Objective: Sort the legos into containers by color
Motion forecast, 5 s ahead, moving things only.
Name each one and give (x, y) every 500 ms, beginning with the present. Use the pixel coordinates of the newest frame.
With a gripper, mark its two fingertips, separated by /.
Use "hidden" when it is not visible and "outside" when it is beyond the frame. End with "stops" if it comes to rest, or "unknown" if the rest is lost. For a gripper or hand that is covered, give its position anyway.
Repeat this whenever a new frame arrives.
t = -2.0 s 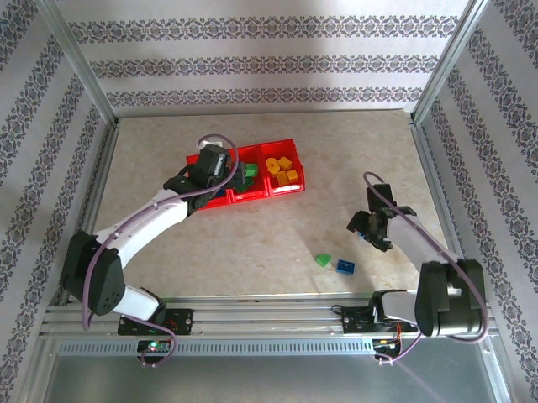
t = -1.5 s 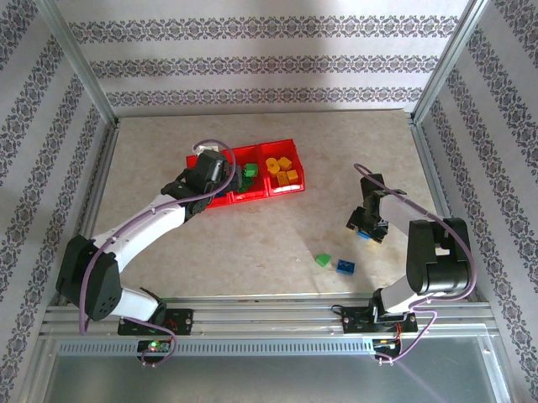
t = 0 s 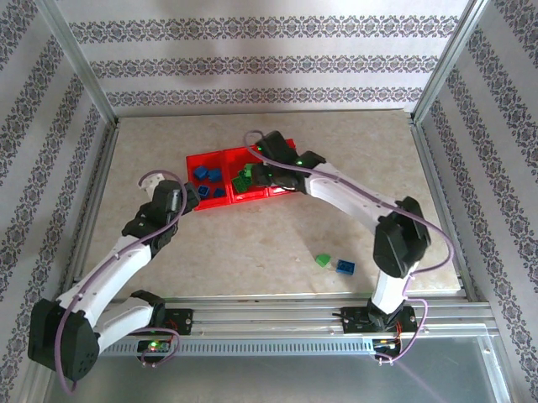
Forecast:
robot's left gripper: (159, 202)/(187, 189) (157, 205)/(184, 190) (158, 208)/(185, 194) (158, 208)/(185, 194) (157, 207)/(184, 192) (166, 201)/(194, 190) (172, 197)/(199, 186) stops
robot's right gripper: (258, 175)/(270, 173) (222, 175)/(232, 170) (212, 176)/(222, 170) (210, 178)/(224, 170) (218, 176)/(233, 168) (267, 186)/(286, 183) (301, 236)/(321, 234) (308, 250)/(330, 248) (309, 257)/(330, 256) (304, 260)/(322, 260) (305, 262)/(320, 261)

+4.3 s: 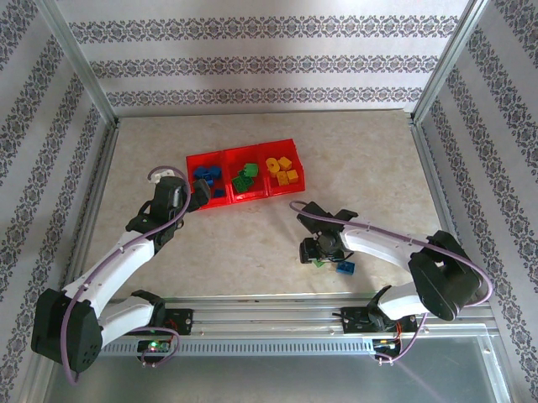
rounded light green lego: (319, 261) (317, 262) (316, 261) (315, 261) hidden hidden hidden (255, 186) (255, 186) hidden (255, 186)
robot's left gripper: (174, 197)/(201, 186) (174, 197)/(201, 186) (174, 198)/(202, 187) (174, 198)/(202, 187) (174, 198)/(201, 187) (174, 198)/(201, 186) (173, 197)/(200, 186) (172, 197)/(200, 186) (178, 192)/(207, 183) (241, 187)/(268, 197) (309, 217)/(317, 247)
robot's right gripper: (307, 259)/(326, 258) (304, 261)/(320, 261) (307, 263)/(319, 262) (306, 260)/(316, 260) (292, 239)/(302, 238) (257, 197)/(266, 195) (245, 182)/(254, 180) (238, 176)/(252, 173) (249, 169)/(267, 166) (304, 178)/(333, 185) (348, 183)/(375, 199)

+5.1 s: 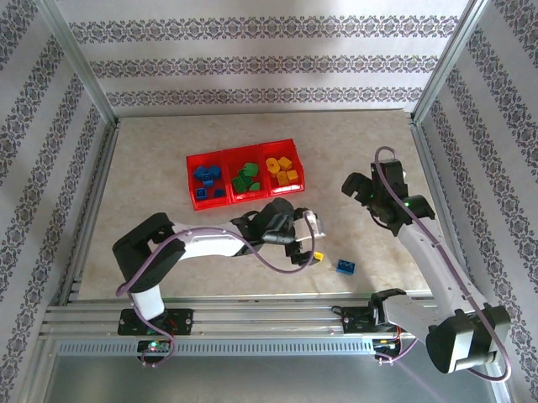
robot's left gripper: (316, 223)/(321, 254) (340, 238)/(339, 266) (347, 254)/(345, 275) (347, 258)/(345, 273) (346, 260)/(346, 269) (334, 250)/(335, 258) (294, 203)/(300, 211) (229, 174)/(238, 177) (206, 181)/(215, 181) stops
robot's right gripper: (351, 185)/(378, 202) (359, 189)/(386, 207) (363, 191)/(389, 210) (363, 191)/(390, 209) (363, 191)/(390, 209) (363, 191)/(390, 210) (362, 191)/(388, 209) (357, 195)/(383, 213) (353, 195)/(378, 212) stops

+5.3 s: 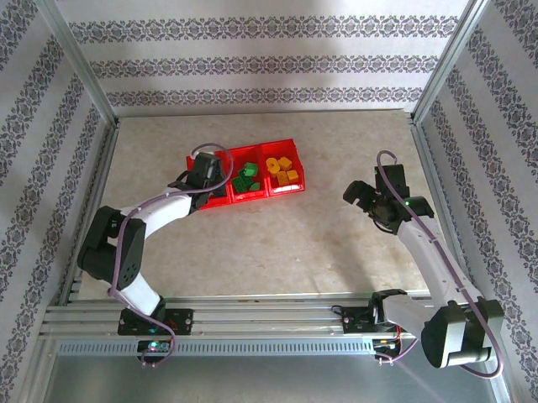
robot's left gripper: (206, 179)/(218, 178) (194, 169)/(213, 166) (154, 183)/(186, 176) (131, 202)/(162, 191) (138, 203)/(168, 195) (153, 194)/(182, 191) (158, 194)/(187, 194) (157, 185)/(186, 184) stops
robot's right gripper: (352, 195)/(378, 212) (354, 194)/(381, 211) (365, 192)/(393, 208) (373, 199)/(404, 211) (375, 195)/(407, 202) (378, 194)/(410, 202) (375, 195)/(407, 203) (369, 197)/(400, 204) (362, 189)/(392, 195) (359, 188)/(387, 193) (347, 178)/(375, 178)

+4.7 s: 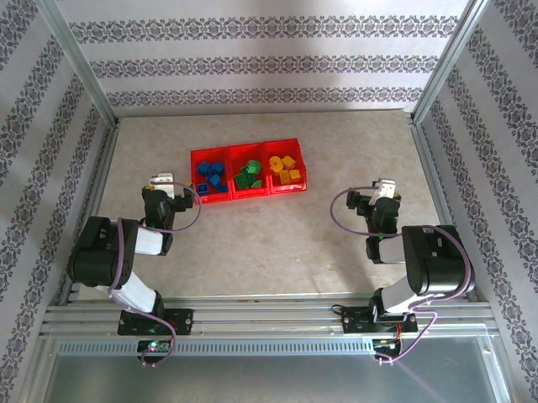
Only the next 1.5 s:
robot's right gripper: (357, 187)/(385, 192) (346, 180)/(373, 179) stops

